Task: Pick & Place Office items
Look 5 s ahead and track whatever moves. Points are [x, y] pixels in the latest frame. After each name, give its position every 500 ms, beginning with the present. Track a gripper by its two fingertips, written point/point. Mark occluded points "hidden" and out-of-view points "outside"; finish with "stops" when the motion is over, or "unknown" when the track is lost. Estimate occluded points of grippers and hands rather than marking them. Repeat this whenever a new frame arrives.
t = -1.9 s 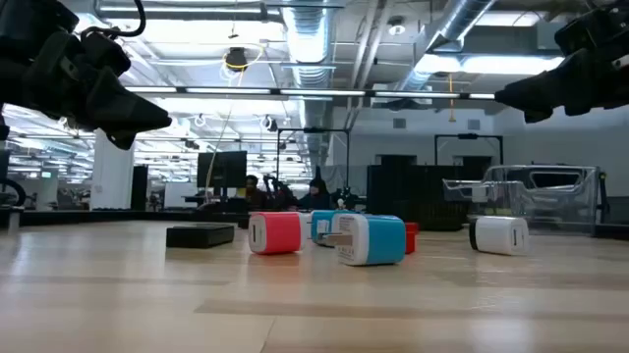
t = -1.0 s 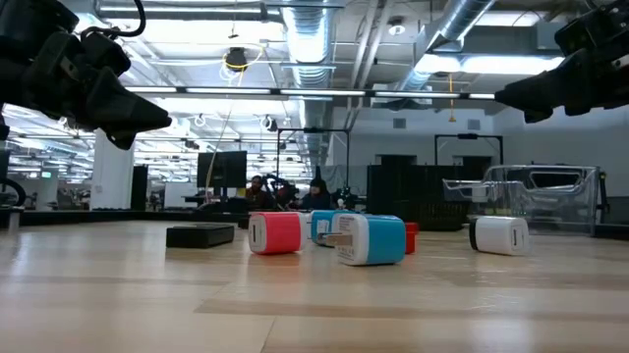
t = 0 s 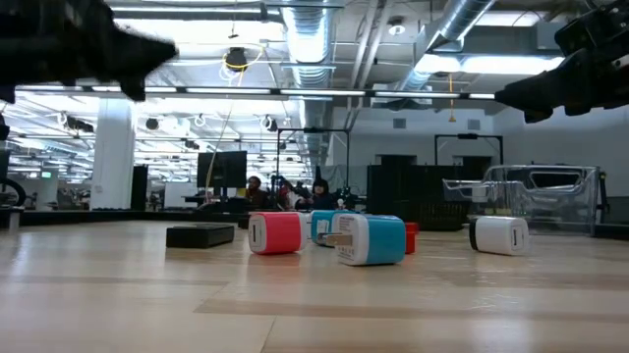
robot's left gripper: [178, 43]/[175, 36] [177, 33]/[174, 23] [188, 36]/[185, 26] outside outside [158, 82]/[171, 79] [230, 163]/[253, 156] [241, 203]/[273, 201] [240, 209]/[272, 209] [237, 226]/[268, 228] [243, 228]/[260, 228]
robot's right gripper: [505, 91]/[497, 97] [505, 92]/[496, 97] [505, 2]/[497, 19] outside/[511, 14] outside outside outside outside outside outside outside

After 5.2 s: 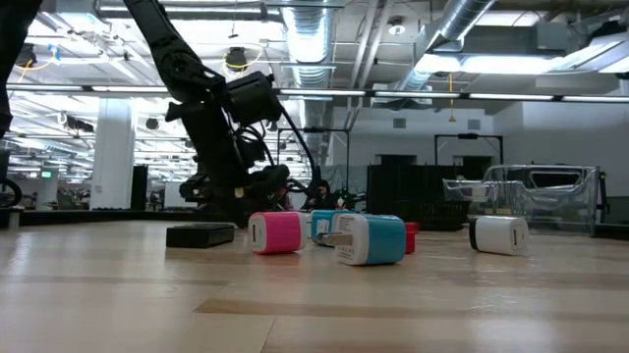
small black rectangular item: [251, 222] [271, 171] [298, 119] hidden hidden hidden hidden hidden [401, 49] [417, 118] [418, 199]
robot's left gripper: [246, 224]/[260, 223] [260, 203]/[272, 199] [290, 47]/[288, 23] outside outside outside outside outside [235, 27]/outside [218, 41]/[218, 11] [229, 31]/[227, 1]
robot's right gripper: outside outside outside outside outside outside outside outside [414, 35]/[416, 39] [414, 112]/[418, 113] [424, 183]/[427, 183]

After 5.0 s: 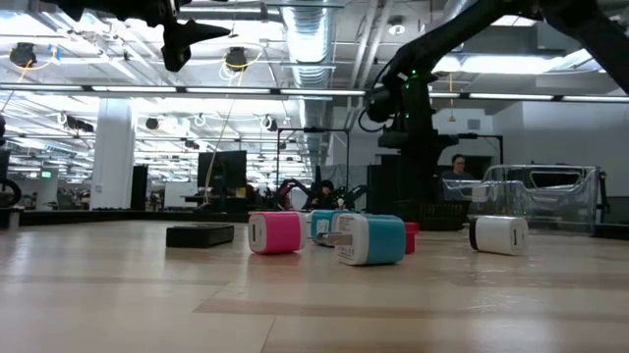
small red rectangular item: [398, 228] [398, 228] [398, 228] [398, 228] [398, 228] [398, 228] [398, 228] [398, 228] [399, 228] [374, 189] [367, 122]
robot's left gripper: [229, 31]/[227, 1] [230, 30]/[230, 1] [231, 28]/outside [230, 26]/outside [225, 24]/outside [227, 22]/outside [228, 21]/outside stops
robot's right gripper: [424, 183]/[427, 183] [422, 182]/[428, 180] [409, 171]/[415, 170] [377, 113]/[382, 117] [389, 176]/[408, 182] [393, 210]/[405, 210] [388, 224]/[398, 224] [388, 230]/[399, 230] [394, 237]/[403, 236] [364, 191]/[371, 195] [363, 125]/[373, 131]

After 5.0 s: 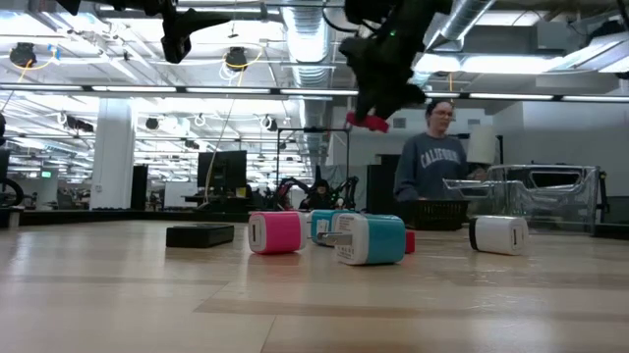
small red rectangular item: [367, 122] [399, 155] [425, 181] hidden hidden hidden hidden hidden hidden hidden hidden
robot's right gripper: [363, 125]/[373, 131] [413, 158]/[425, 160] [416, 191]/[427, 192] [420, 201]/[432, 201] [415, 193]/[431, 194] [401, 130]/[418, 139] [436, 142]/[422, 153] [401, 190]/[373, 187] [374, 205]/[346, 200] [380, 205]/[353, 203] [377, 233]/[348, 227]

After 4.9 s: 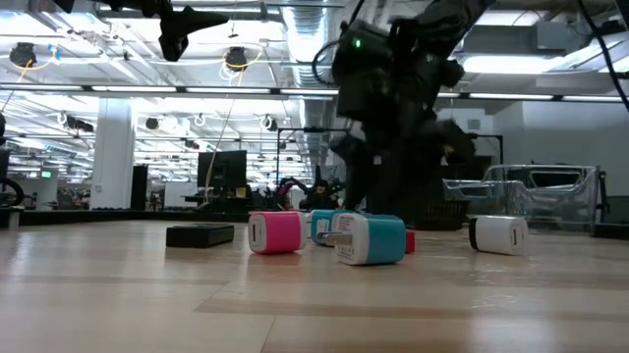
robot's right gripper: [378, 221]/[349, 216] [377, 241]/[349, 233] [376, 246]/[365, 242] [391, 207]/[389, 208] [394, 162]/[405, 165] [416, 173]/[428, 176] [411, 206]/[424, 207] [409, 204]/[427, 206] [390, 165]/[406, 170] [380, 137]/[404, 150] [379, 156]/[426, 175]

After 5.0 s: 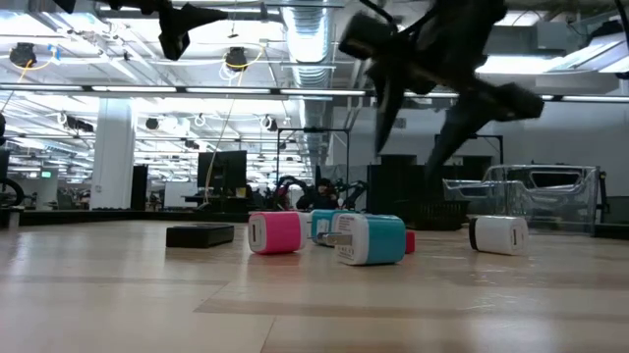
small red rectangular item: [392, 241] [392, 241] [389, 241] [403, 241] [412, 238] [412, 144] [424, 162] [429, 180] [424, 192] [427, 199] [433, 209]
robot's left gripper: [226, 14]/outside outside outside outside outside outside outside outside outside outside [213, 14]/outside
robot's right gripper: [379, 156]/[426, 175] [350, 227]/[411, 245] [348, 246]/[413, 258] [381, 253]/[435, 258] [392, 240]/[424, 243] [402, 149]/[422, 150] [421, 164]/[434, 164] [427, 185]/[441, 186] [423, 196]/[436, 197] [416, 195]/[437, 196] [394, 159]/[414, 164]

